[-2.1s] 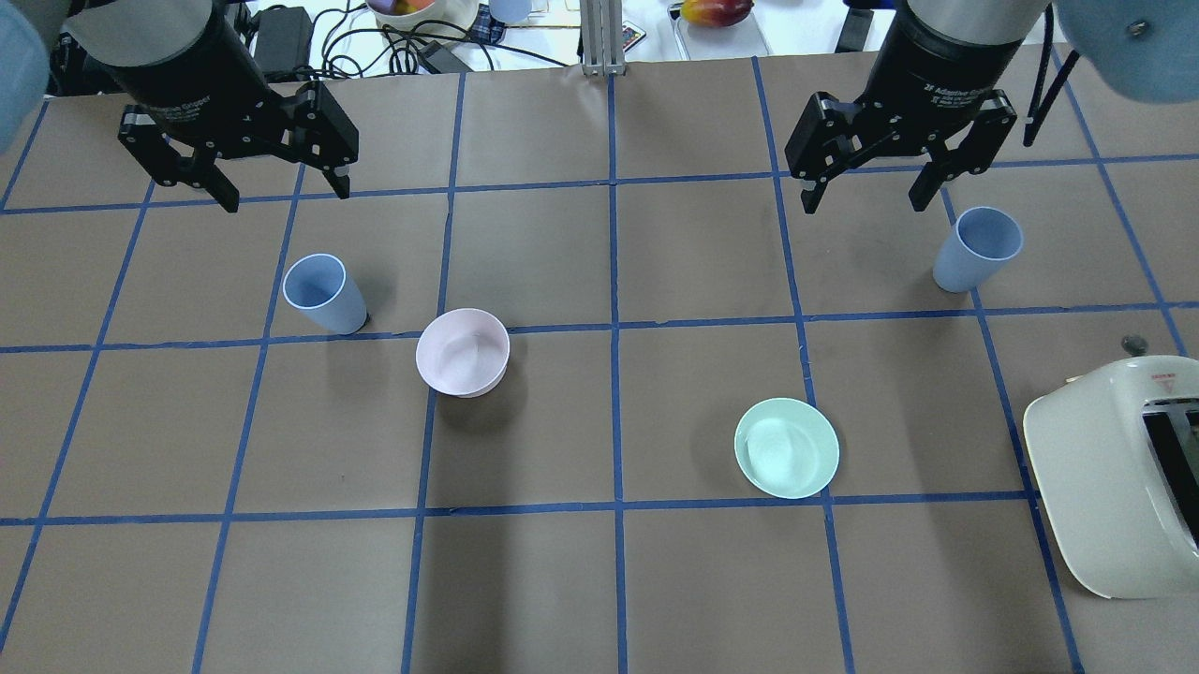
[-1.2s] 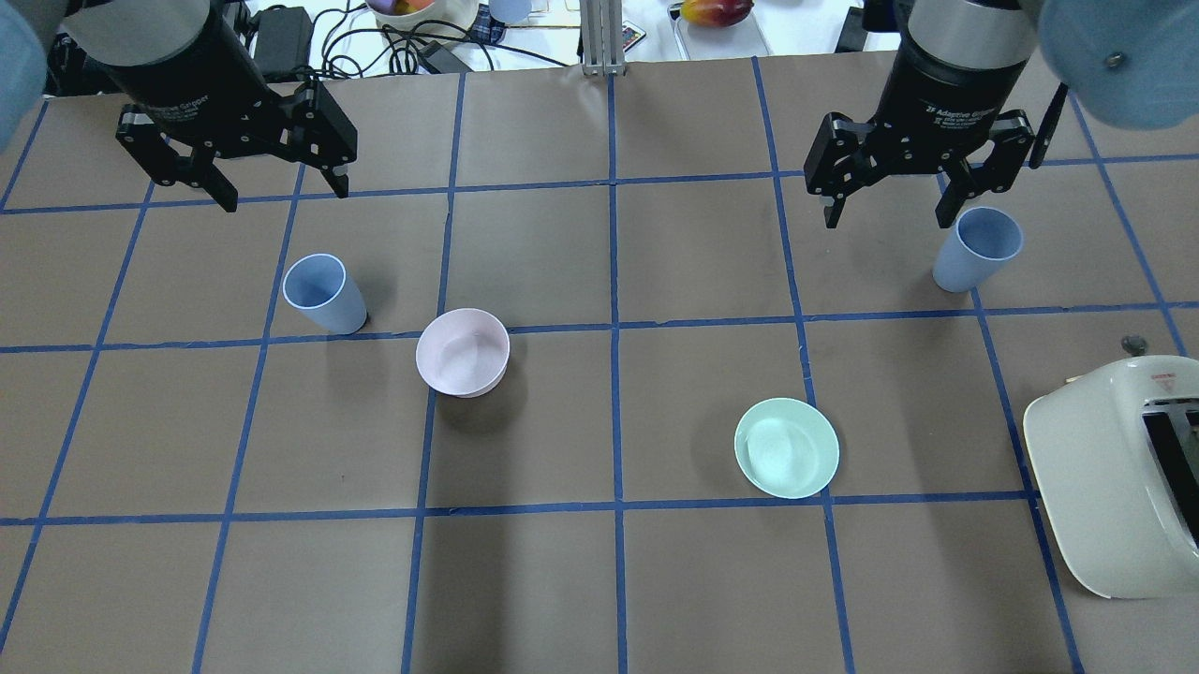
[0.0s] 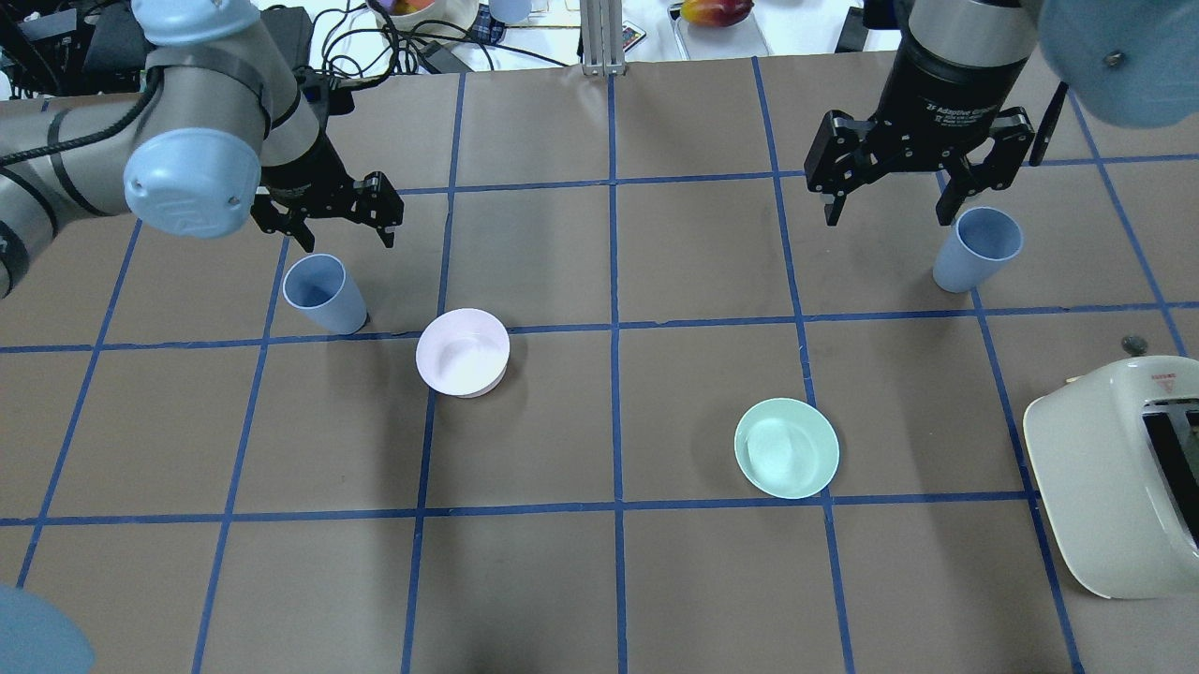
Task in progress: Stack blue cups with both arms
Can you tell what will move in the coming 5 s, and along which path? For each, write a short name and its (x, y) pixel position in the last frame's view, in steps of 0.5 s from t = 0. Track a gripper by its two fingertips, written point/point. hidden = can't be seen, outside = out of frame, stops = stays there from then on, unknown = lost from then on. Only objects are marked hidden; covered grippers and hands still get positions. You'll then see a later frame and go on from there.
blue cup: (326, 294) (326, 294) (326, 290) (347, 264) (404, 227) (486, 194) (568, 162) (596, 162) (608, 167) stops
blue cup: (976, 249) (976, 249) (976, 249) (976, 249) (976, 249) (976, 249) (976, 249) (986, 249) (981, 220) (937, 165) (853, 112)
robot's left gripper: (313, 242)/(386, 237) (314, 265)/(381, 263) (339, 271)/(366, 271) (349, 246)/(353, 245) (430, 200)/(433, 199) (513, 137)/(516, 136) (591, 129)/(594, 128) (615, 132)/(618, 131) (617, 148)/(631, 143) (568, 144)/(632, 128) (434, 150)/(523, 146)
robot's right gripper: (834, 216)/(936, 217) (909, 161)/(1004, 160) (972, 166)/(1052, 154) (990, 201)/(1062, 191) (999, 224)/(1067, 216) (992, 237)/(1058, 230) (995, 246)/(1043, 241) (1020, 247)/(1023, 246) (1021, 221)/(1025, 220) (984, 153)/(988, 153) (859, 105)/(863, 105)

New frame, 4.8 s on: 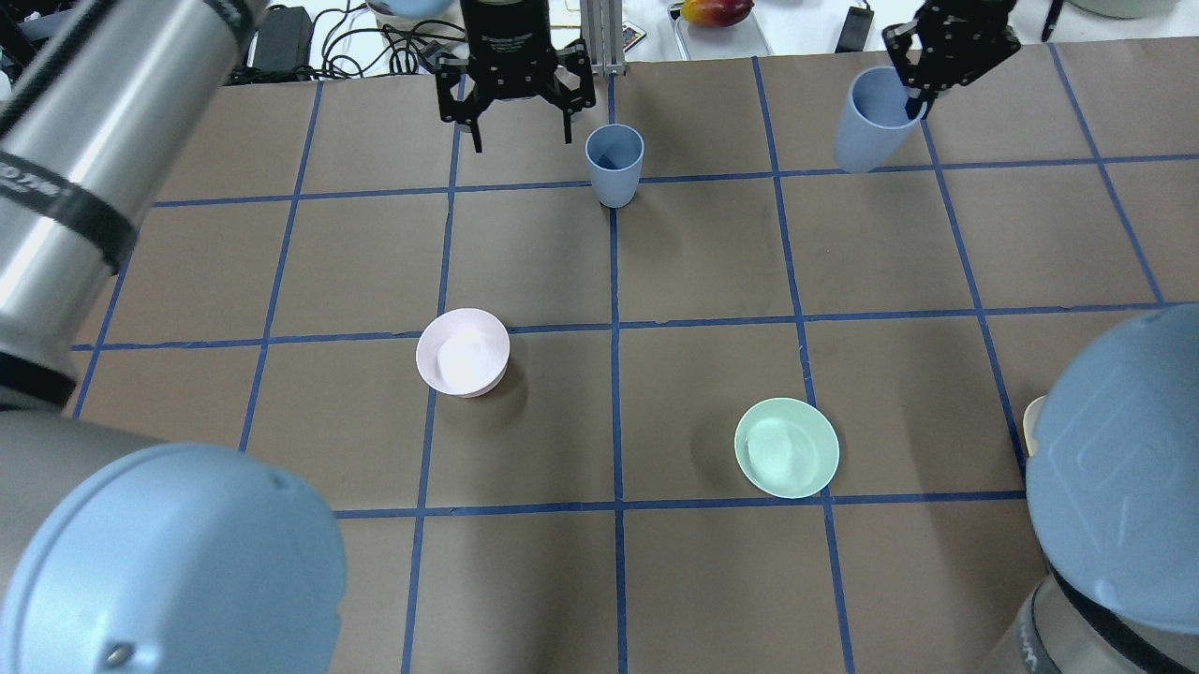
blue cup: (877, 118) (792, 99) (665, 78) (616, 99) (614, 106) (614, 113) (616, 127) (614, 139) stops
robot's left gripper: (483, 145)/(563, 136) (337, 163)/(439, 166) (322, 199)/(417, 203) (337, 216)/(427, 214) (322, 218)/(415, 212) (315, 222)/(409, 217) stops
robot's right gripper: (911, 114)/(915, 115) (772, 87)/(776, 88) (683, 85)/(687, 86) (641, 108)/(645, 110) (639, 117)/(643, 118) (640, 118)/(643, 119) (625, 111)/(659, 124) (626, 76)/(695, 100) (712, 77)/(791, 81) (763, 116)/(851, 116) (777, 177)/(866, 177)

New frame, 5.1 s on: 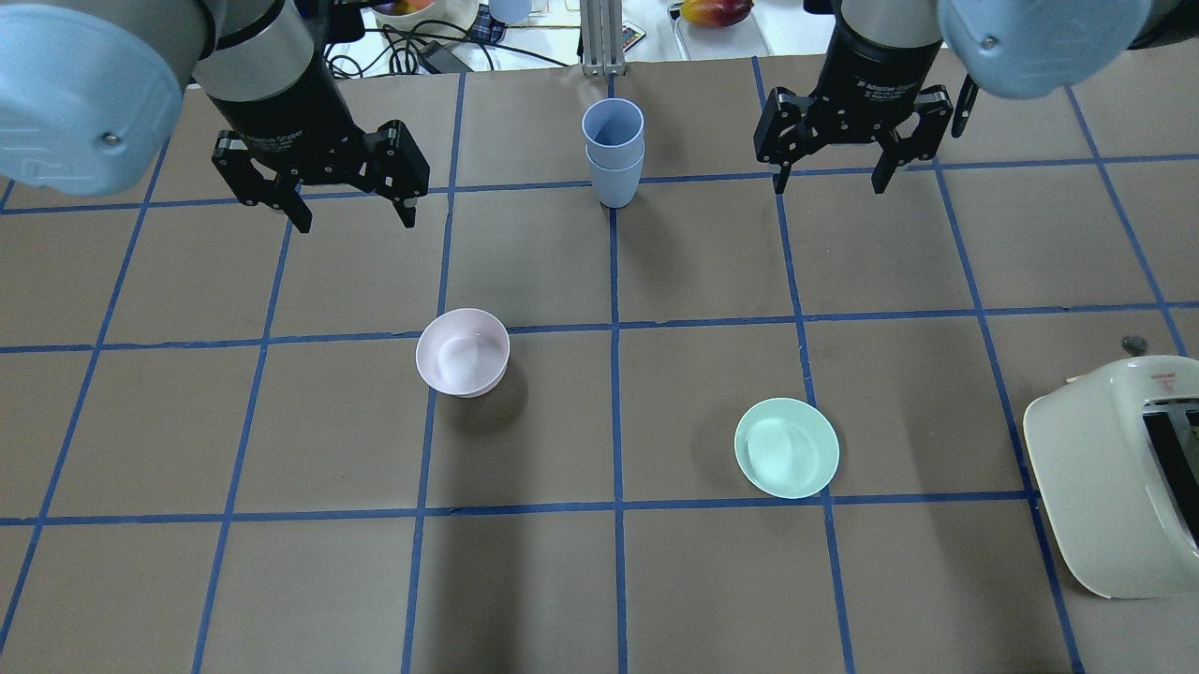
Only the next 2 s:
robot's right gripper: (780, 187)/(871, 187) (801, 202)/(897, 201) (807, 199)/(906, 198) stops

